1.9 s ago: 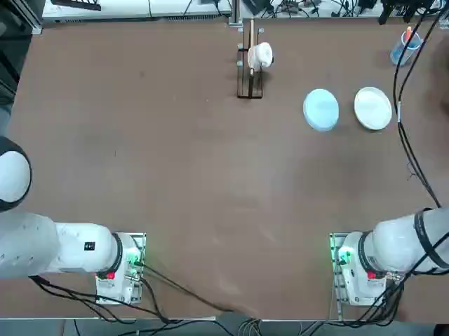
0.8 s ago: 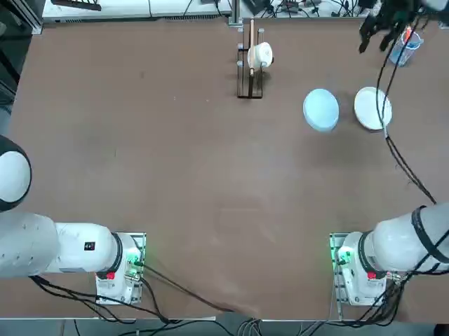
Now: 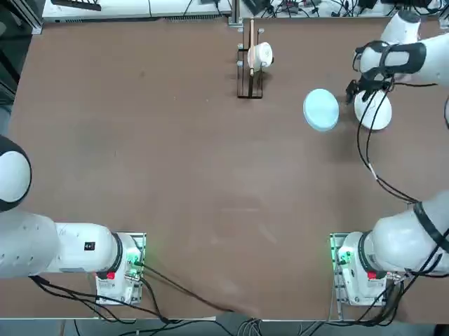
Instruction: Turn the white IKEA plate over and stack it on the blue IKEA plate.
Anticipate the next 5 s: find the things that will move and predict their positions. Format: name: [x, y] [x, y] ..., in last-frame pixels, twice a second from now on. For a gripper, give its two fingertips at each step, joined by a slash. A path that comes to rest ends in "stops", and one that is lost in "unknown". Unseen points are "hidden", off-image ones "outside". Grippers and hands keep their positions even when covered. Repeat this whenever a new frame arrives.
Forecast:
white plate: [373, 108] [373, 108] [373, 108] [372, 94] [370, 80] [354, 52] [347, 36] [342, 43] [332, 62] [323, 82] [316, 97]
right gripper: [347, 104]/[364, 101] [347, 113]/[362, 111] [351, 111]/[356, 109] [355, 93]/[359, 91] [358, 76]/[361, 74] [354, 38]/[357, 41] [363, 19]/[365, 22] [363, 36]/[364, 38] [352, 58]/[353, 58] [341, 80]/[342, 79] [333, 97]/[334, 95]

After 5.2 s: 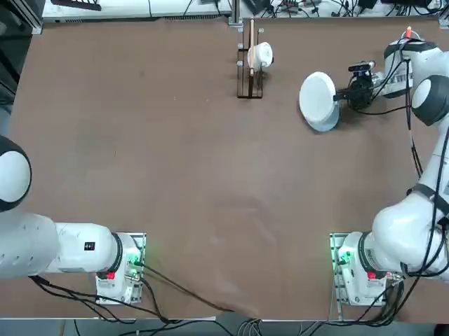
right gripper: [333, 99]/[334, 96] [334, 99]/[335, 97] [337, 100]/[337, 96] [341, 99]/[341, 92] [350, 98]/[348, 89] [365, 95]/[359, 88] [384, 82]/[376, 75] [381, 64]/[377, 58] [361, 69]/[366, 66] [343, 87]/[358, 83] [333, 94]/[349, 92]

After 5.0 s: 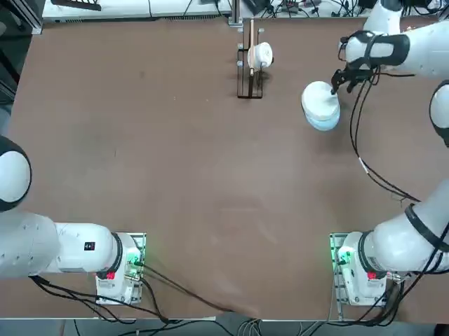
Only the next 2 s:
right gripper: [333, 94]/[349, 92] [330, 100]/[346, 99] [331, 106]/[346, 104] [335, 95]/[352, 93] [342, 75]/[360, 73]

